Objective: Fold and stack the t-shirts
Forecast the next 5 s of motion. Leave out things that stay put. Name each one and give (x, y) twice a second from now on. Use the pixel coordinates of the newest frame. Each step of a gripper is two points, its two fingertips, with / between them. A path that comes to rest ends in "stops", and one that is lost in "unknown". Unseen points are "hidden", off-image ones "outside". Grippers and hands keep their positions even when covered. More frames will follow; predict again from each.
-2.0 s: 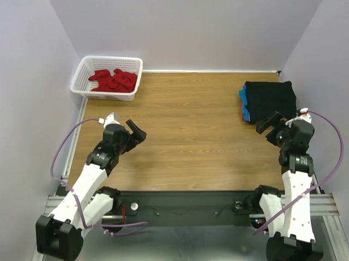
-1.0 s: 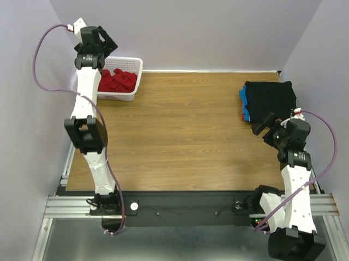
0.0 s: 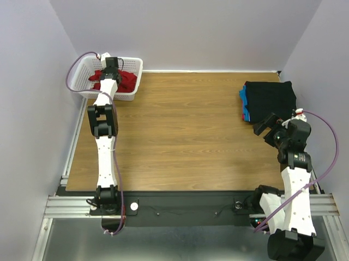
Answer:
red t-shirt: (115, 82) (119, 73) (146, 26) (189, 123) (191, 123) (191, 123) (191, 123) (188, 123) (184, 130) stops
robot's left gripper: (113, 80)/(114, 80) (112, 60)/(113, 59) (134, 7)/(136, 6) (153, 90)/(170, 87) (148, 139)/(163, 134) (160, 155)/(174, 152) (175, 150)/(175, 150) (159, 146)/(159, 146) (148, 155)/(148, 155) stops
robot's right gripper: (254, 125)/(268, 135) (254, 125)/(268, 135) (253, 125)/(268, 134) (251, 125)/(265, 133) (218, 138)/(234, 141) (220, 133)/(237, 139) (223, 134)/(239, 141) (220, 131)/(236, 137) (220, 133)/(235, 140) (223, 138)/(230, 142) (225, 136)/(225, 136)

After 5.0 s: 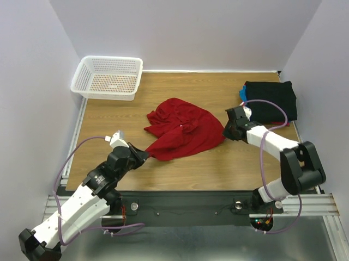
red t-shirt: (184, 130) (192, 109) (183, 119) (175, 108) (175, 100) (182, 111) (189, 122) (189, 122) (189, 122) (188, 122) (185, 125)
robot's left gripper: (147, 153)/(147, 153) (123, 105)/(123, 105) (87, 94)/(87, 94) (115, 64)/(115, 64) outside (130, 102)/(130, 102) (135, 153)/(142, 145) (132, 142)/(145, 131) (133, 135)/(151, 130) (138, 138)/(138, 138) (126, 155)/(126, 155)
robot's right gripper: (226, 134)/(226, 134) (263, 68)/(263, 68) (283, 53)/(283, 53) (245, 39)/(245, 39) outside (252, 73)/(252, 73) (240, 137)/(254, 147) (224, 134)/(239, 141) (214, 140)/(228, 145) (214, 136)/(229, 142) (219, 141)/(234, 148)

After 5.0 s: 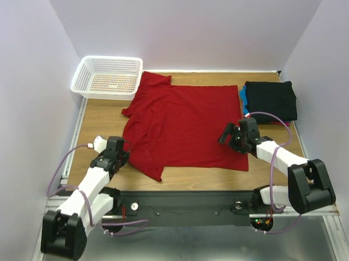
red t-shirt: (185, 125) (183, 127) (183, 127) (183, 127) (183, 127) (183, 127) (182, 129) stops
robot's left gripper: (125, 155)/(125, 155) (126, 156)/(126, 156) (119, 159)/(124, 142) (135, 140)/(147, 128) (129, 142)/(140, 130) (129, 143)/(140, 131) (129, 143)/(139, 132) (124, 147)/(135, 134) (124, 123)/(138, 113) (145, 101)/(160, 95) (150, 97)/(165, 94)
robot's right gripper: (219, 141)/(234, 148) (223, 145)/(238, 153) (223, 137)/(239, 144) (171, 160)/(183, 152) (141, 169)/(151, 160) (144, 163)/(146, 160) (141, 183)/(141, 182) (135, 196)/(148, 180) (190, 121)/(208, 122) (214, 100)/(231, 104) (215, 98)/(231, 99)

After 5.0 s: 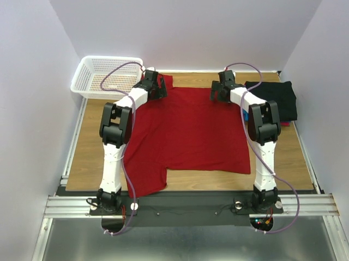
robot's left gripper: (150, 97)/(165, 94) (150, 92)/(165, 89) (156, 84)/(172, 82) (158, 138)/(175, 135) (144, 174)/(161, 167) (146, 183)/(162, 179) (154, 184)/(161, 182) (159, 183)/(160, 183) (152, 181)/(154, 181) stops
robot's right gripper: (215, 98)/(231, 100) (218, 93)/(233, 95) (215, 89)/(231, 91) (215, 114)/(232, 117) (222, 124)/(239, 129) (223, 126)/(240, 132) (227, 128)/(243, 134) (238, 136)/(255, 145) (240, 152)/(255, 164) (245, 157)/(255, 168) (252, 162)/(252, 162)

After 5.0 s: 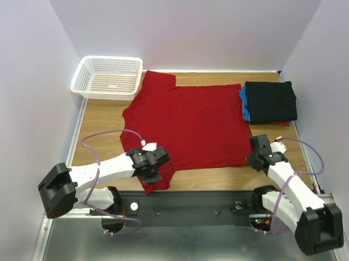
red t-shirt: (185, 129) (186, 128) (186, 124) (187, 118) (187, 115) (187, 114) (187, 114) (187, 114) (185, 117) stops
robot's left gripper: (153, 181)/(155, 181) (153, 181)/(154, 181) (154, 157)/(155, 157) (151, 137)/(152, 137) (148, 126)/(149, 126) (145, 121)/(153, 120) (138, 119)/(155, 115) (140, 137)/(155, 129) (132, 146)/(146, 137) (127, 155)/(141, 143) (152, 138)/(167, 130)
robot's right gripper: (252, 161)/(252, 161) (250, 159)/(250, 159) (247, 147)/(247, 147) (247, 130)/(247, 130) (246, 124)/(246, 124) (244, 119)/(244, 119) (235, 111)/(250, 122) (221, 124)/(236, 132) (219, 130)/(233, 138) (223, 144)/(236, 154) (223, 133)/(237, 143)

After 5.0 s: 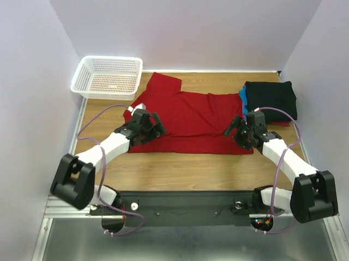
robot's left gripper: (151, 138)/(166, 130) (148, 137)/(163, 129) (147, 129)/(162, 121) (148, 110)/(163, 103) (146, 116)/(162, 110) (151, 133)/(166, 126) (154, 131)/(169, 125) (165, 112)/(179, 107) (162, 115)/(178, 111) (150, 136)/(166, 130) (160, 125)/(175, 120)

